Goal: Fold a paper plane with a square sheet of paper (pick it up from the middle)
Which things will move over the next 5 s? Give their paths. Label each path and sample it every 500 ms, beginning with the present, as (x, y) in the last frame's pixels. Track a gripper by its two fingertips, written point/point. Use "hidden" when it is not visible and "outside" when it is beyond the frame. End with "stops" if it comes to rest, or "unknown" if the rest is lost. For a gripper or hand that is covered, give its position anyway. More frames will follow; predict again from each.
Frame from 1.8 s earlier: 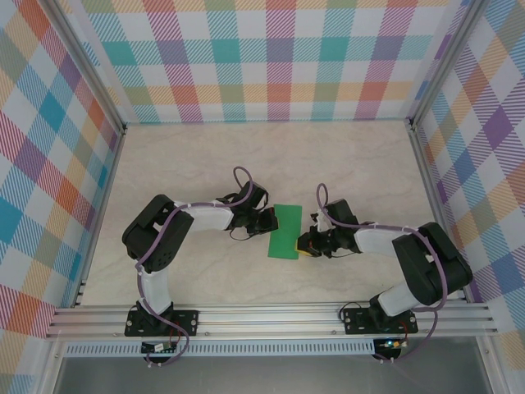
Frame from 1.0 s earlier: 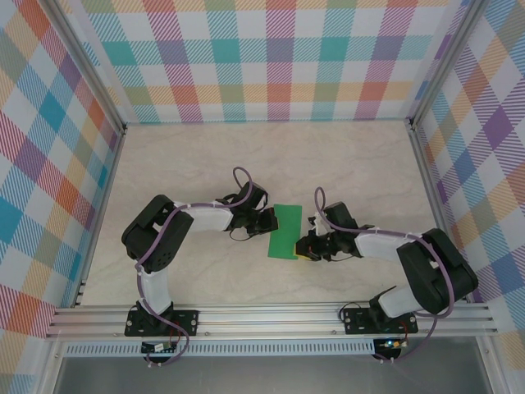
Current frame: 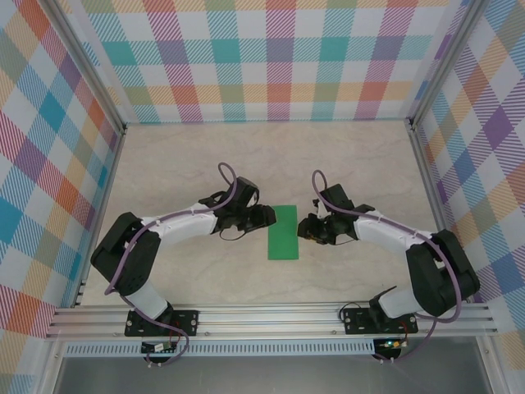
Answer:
green folded paper: (283, 232) (283, 232) (283, 232) (283, 232) (283, 232) (283, 232) (283, 231) (276, 231) (270, 232) stops
robot's left gripper: (263, 224)/(274, 221) (263, 233)/(275, 228) (263, 235)/(275, 230) (266, 236)/(276, 231) (271, 234)/(279, 230) (273, 232)/(277, 230) (277, 227)/(277, 226) (271, 200)/(271, 200) (265, 223)/(265, 223) (264, 227)/(264, 227) (264, 227)/(264, 227)
robot's right gripper: (298, 234)/(304, 237) (292, 235)/(298, 238) (290, 237)/(297, 240) (291, 237)/(297, 239) (291, 236)/(297, 239) (291, 232)/(299, 235) (299, 239)/(310, 242) (307, 230)/(321, 234) (304, 230)/(322, 235) (281, 244)/(299, 243) (251, 255)/(267, 248)

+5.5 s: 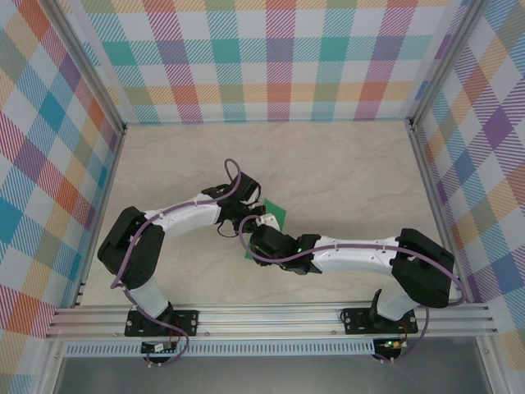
robot's left gripper: (264, 227)/(264, 227) (263, 227)/(265, 227) (243, 222)/(256, 218) (242, 229)/(249, 227) (247, 229)/(254, 226) (250, 230)/(257, 228) (252, 232)/(258, 229) (254, 233)/(260, 231) (258, 233)/(263, 231) stops
robot's right gripper: (256, 249)/(265, 245) (262, 248)/(264, 247) (269, 245)/(270, 245) (271, 242)/(273, 242) (271, 239)/(272, 239) (273, 238)/(274, 238) (275, 240)/(276, 240) stops

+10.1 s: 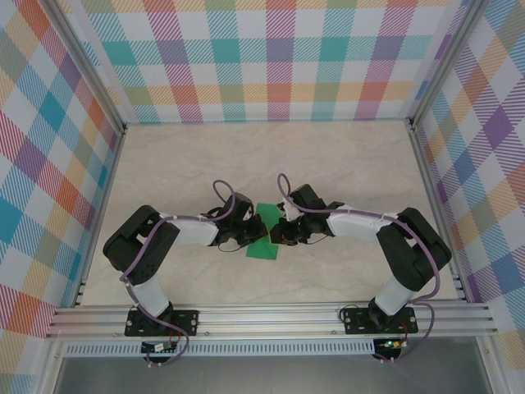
robot's left gripper: (266, 234)/(266, 234) (266, 234)/(266, 234) (266, 234)/(266, 234) (266, 234)/(266, 234) (266, 234)/(266, 234) (266, 234)/(266, 234) (266, 234)/(266, 234) (263, 234)/(265, 233) (264, 236)/(265, 235) (261, 234)/(261, 234) (256, 230)/(257, 230)
robot's right gripper: (270, 242)/(272, 242) (267, 250)/(269, 251) (269, 251)/(271, 251) (271, 256)/(272, 257) (271, 258)/(273, 258) (275, 258)/(276, 259) (270, 254)/(272, 255) stops

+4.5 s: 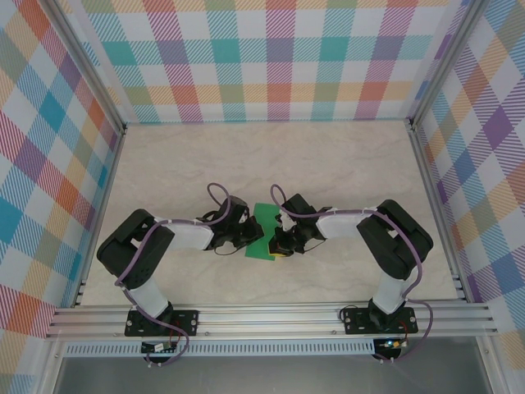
robot's left gripper: (261, 234)/(261, 234) (256, 230)/(257, 230) (251, 226)/(253, 225) (246, 218)/(248, 217) (257, 226)/(258, 226) stops
robot's right gripper: (270, 254)/(270, 254) (269, 254)/(270, 254) (269, 254)/(270, 254) (269, 254)/(269, 254) (269, 254)/(269, 254) (267, 252)/(269, 252) (259, 246)/(261, 246) (264, 251)/(266, 252) (270, 259)/(272, 260) (275, 248)/(284, 251) (272, 242)/(280, 245)

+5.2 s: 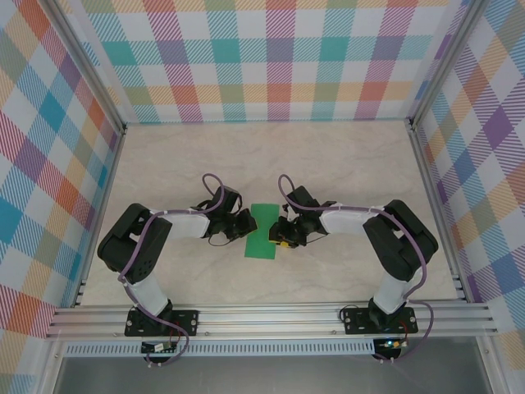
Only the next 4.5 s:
robot's right gripper: (270, 240)/(277, 243) (268, 239)/(276, 243) (265, 237)/(273, 240) (269, 237)/(277, 240) (269, 233)/(277, 237) (269, 232)/(277, 236) (268, 232)/(277, 235) stops

